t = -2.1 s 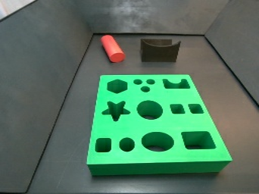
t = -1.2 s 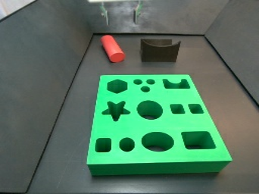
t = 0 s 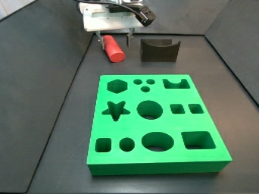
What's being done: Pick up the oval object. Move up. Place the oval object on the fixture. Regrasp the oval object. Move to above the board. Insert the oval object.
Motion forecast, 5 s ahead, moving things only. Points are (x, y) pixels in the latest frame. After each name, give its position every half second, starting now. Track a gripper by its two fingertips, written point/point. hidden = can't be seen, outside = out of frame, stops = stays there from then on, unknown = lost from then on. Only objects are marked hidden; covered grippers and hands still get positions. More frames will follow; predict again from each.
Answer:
red oval peg: (113, 49) (113, 49) (113, 49) (114, 48) (114, 46) (114, 38) (113, 25) (113, 9) (114, 0) hidden hidden
gripper: (128, 47)/(106, 49) (127, 49)/(105, 52) (119, 52)/(110, 53) (119, 53)/(109, 54) (120, 51)/(110, 52) (119, 40)/(109, 41) (120, 29)/(109, 31) (119, 15)/(108, 16) outside/(110, 0) outside outside

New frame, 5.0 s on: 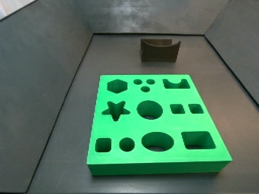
red oval peg: hidden (160, 0) (162, 0) (163, 8) (163, 20) (163, 33) (163, 39) (162, 41) stops
gripper: outside outside (172, 5)/(160, 6) (172, 5)/(159, 6) (169, 24)/(157, 24) (167, 44)/(157, 43) (168, 44)/(157, 44) (176, 39)/(152, 38) (181, 19)/(154, 18) (173, 14)/(146, 13) (160, 14)/(133, 12)

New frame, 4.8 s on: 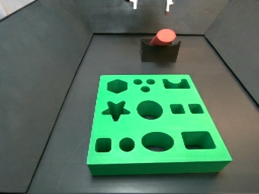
gripper: (165, 14)/(138, 12) (150, 19)/(122, 18) (138, 43)/(114, 37) (136, 46)/(117, 35) (133, 47)/(121, 32) (130, 48)/(127, 29) (130, 48)/(131, 27) (139, 48)/(140, 27) (148, 48)/(147, 27) (154, 48)/(153, 28) (159, 48)/(157, 28)

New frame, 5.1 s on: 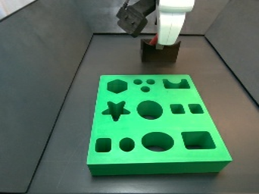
red oval peg: (161, 41) (161, 36) (161, 32) (158, 22) (154, 9) (149, 5) (145, 2) (138, 3) (131, 6) (126, 9) (128, 10)
gripper: (160, 48)/(158, 28) (163, 48)/(161, 28) (164, 34)/(163, 25) (159, 20)/(158, 11) (157, 1)/outside outside outside outside outside outside outside

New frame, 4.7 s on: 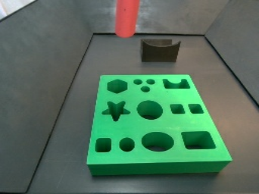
red oval peg: (127, 9) (129, 10) (130, 10) (133, 9) (134, 8) (133, 14) (131, 22) (128, 30) (129, 38) (136, 47) (136, 51)
gripper: outside outside outside outside outside outside outside outside (133, 9)/(128, 2) (137, 19)/(133, 11) (139, 24)/(134, 15)

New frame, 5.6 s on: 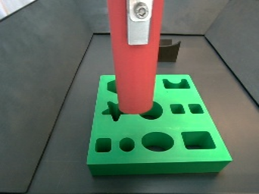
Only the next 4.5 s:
red oval peg: (136, 57) (143, 64) (149, 73) (154, 83) (159, 94) (164, 97) (165, 99) (163, 101) (161, 106) (159, 109)
gripper: (139, 42)/(134, 30) (144, 54)/(137, 40) (156, 61)/(147, 47) (168, 74)/(159, 60) (165, 87)/(157, 71) (172, 91)/(162, 76) (172, 90)/(163, 76) (170, 93)/(160, 78) (168, 98)/(160, 82) (158, 112)/(152, 95)

